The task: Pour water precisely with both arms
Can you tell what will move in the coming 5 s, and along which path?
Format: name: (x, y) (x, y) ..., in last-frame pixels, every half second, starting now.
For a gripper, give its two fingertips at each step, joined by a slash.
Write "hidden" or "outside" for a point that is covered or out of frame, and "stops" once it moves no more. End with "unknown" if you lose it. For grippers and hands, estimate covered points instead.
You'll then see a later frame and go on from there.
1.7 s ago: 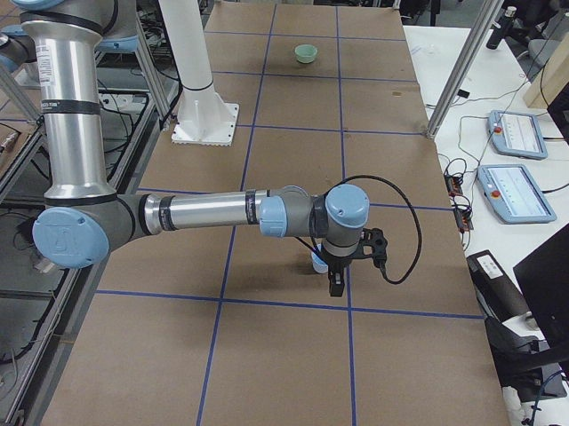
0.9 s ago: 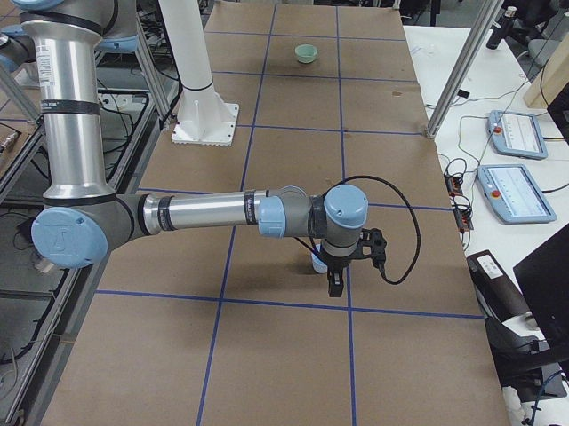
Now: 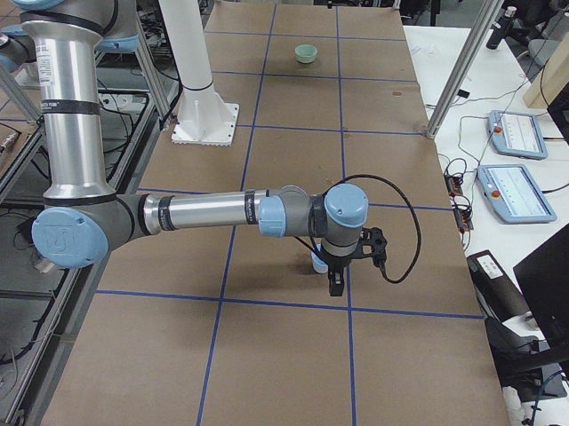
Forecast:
pale green bowl: (306, 54) (306, 54) (306, 54) (306, 54) (305, 54) (304, 53) (307, 57) (318, 70) (318, 90) (319, 111) (319, 121)
robot's left gripper: (329, 3)/(330, 9) (318, 28)/(320, 34) (312, 41)/(313, 48) (307, 46)/(308, 54) (304, 50)/(305, 54) (301, 54)/(301, 54) (305, 53)/(305, 53) (312, 72)/(313, 72) (311, 100)/(311, 100) (313, 114)/(313, 114) (314, 119)/(315, 119)

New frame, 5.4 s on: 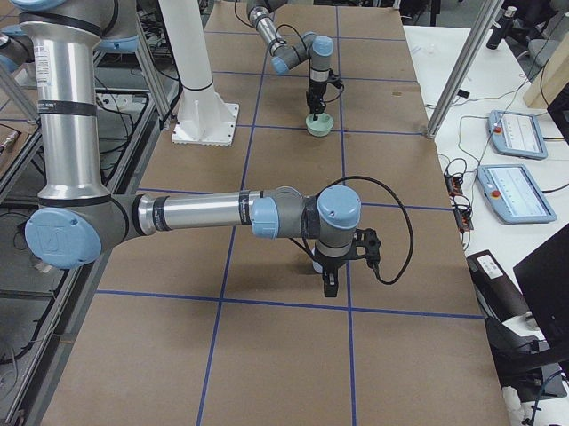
robot's left gripper: (313, 118)/(316, 121) (317, 104)/(326, 112) (323, 94)/(333, 101) (322, 91)/(332, 98) (321, 91)/(331, 98) (321, 91)/(331, 98) (320, 92)/(330, 99) (319, 92)/(330, 100) stops
robot's right gripper: (326, 260)/(328, 292) (327, 254)/(330, 285) (312, 242)/(310, 272) (301, 246)/(292, 273) (300, 246)/(289, 270) (298, 244)/(287, 265) (304, 243)/(294, 263) (310, 243)/(301, 262) (316, 248)/(307, 267) (321, 250)/(312, 268) (323, 254)/(314, 272)

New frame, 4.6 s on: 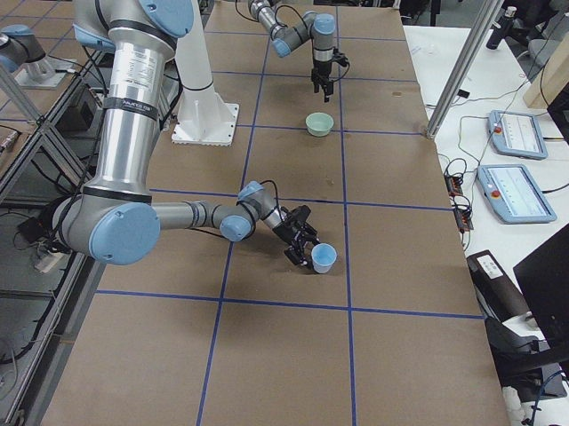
light blue cup: (324, 258) (324, 258) (324, 258) (325, 259) (329, 251) (337, 224) (345, 197) (350, 172) (338, 152) (326, 133) (318, 125)
robot's left gripper: (318, 94)/(327, 103) (318, 94)/(327, 103) (317, 95)/(326, 103) (317, 95)/(326, 103) (317, 95)/(326, 103) (317, 95)/(326, 103) (320, 86)/(327, 95) (332, 64)/(335, 73) (337, 44)/(337, 54) (339, 36)/(338, 46) (339, 29)/(337, 40)
robot's right gripper: (322, 251)/(313, 268) (323, 254)/(314, 272) (325, 258)/(315, 276) (328, 257)/(319, 275) (333, 257)/(324, 273) (338, 253)/(332, 267) (348, 222)/(348, 237) (347, 168)/(355, 180) (334, 135)/(346, 144) (316, 129)/(328, 138) (309, 125)/(321, 133)

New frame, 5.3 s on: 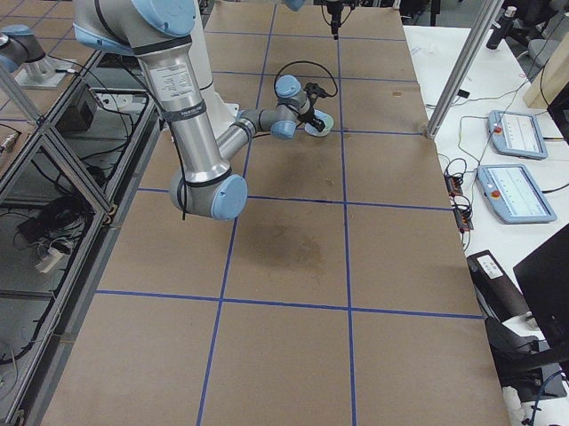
light blue cup: (315, 124) (311, 123) (308, 122) (306, 121) (306, 120) (306, 119) (307, 118) (306, 118) (309, 117) (319, 117) (333, 120)
robot's right gripper: (309, 124)/(321, 131) (307, 122)/(319, 128) (303, 123)/(315, 129) (301, 120)/(314, 126) (301, 125)/(313, 131) (300, 123)/(313, 128) (302, 120)/(314, 126) (301, 121)/(313, 127) (303, 120)/(315, 125) (312, 117)/(323, 125) (327, 114)/(336, 124)

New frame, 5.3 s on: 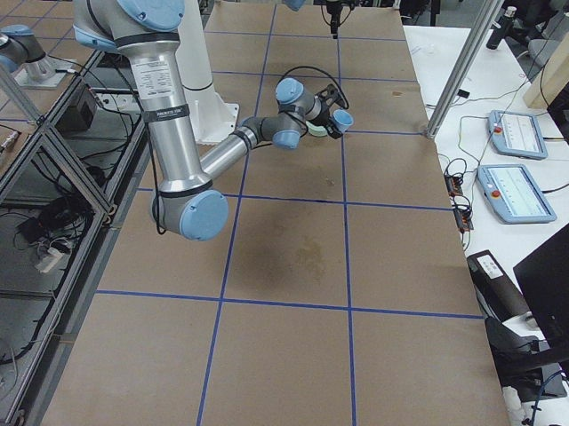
light blue cup: (340, 122) (335, 165) (330, 209) (325, 253) (316, 249) (310, 243) stops
robot's left gripper: (338, 28)/(336, 39) (339, 28)/(336, 39) (338, 27)/(336, 39) (338, 28)/(336, 40) (338, 29)/(335, 40) (338, 29)/(335, 40) (338, 29)/(335, 40) (338, 29)/(335, 40) (338, 28)/(335, 40) (338, 29)/(335, 40) (332, 45)/(331, 56)
robot's right gripper: (333, 125)/(341, 137) (336, 181)/(340, 196) (336, 243)/(334, 259) (327, 257)/(326, 274) (316, 243)/(317, 260) (312, 241)/(313, 257) (310, 236)/(312, 258) (309, 234)/(311, 256) (303, 227)/(306, 249) (305, 232)/(312, 254) (327, 239)/(338, 265)

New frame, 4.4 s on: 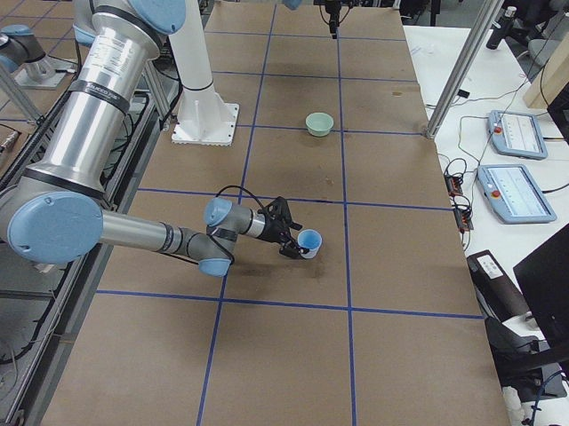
pale green bowl: (319, 124) (319, 124) (319, 124) (319, 124) (319, 124) (319, 124) (320, 123) (326, 115) (336, 84) (320, 56) (308, 45)
robot's left gripper: (338, 28)/(335, 40) (334, 41)/(332, 51) (325, 66)/(326, 74) (320, 94)/(323, 101) (317, 107)/(320, 115) (316, 114)/(319, 121) (317, 118)/(317, 121) (323, 111)/(323, 112) (334, 80)/(334, 81) (319, 51)/(319, 52) (302, 39)/(302, 39)
robot's right gripper: (302, 229)/(309, 251) (324, 238)/(334, 263) (335, 248)/(346, 275) (334, 255)/(343, 284) (332, 256)/(341, 285) (332, 256)/(341, 285) (332, 255)/(341, 284) (333, 254)/(341, 283) (333, 252)/(341, 281) (332, 247)/(340, 276) (332, 246)/(340, 275)

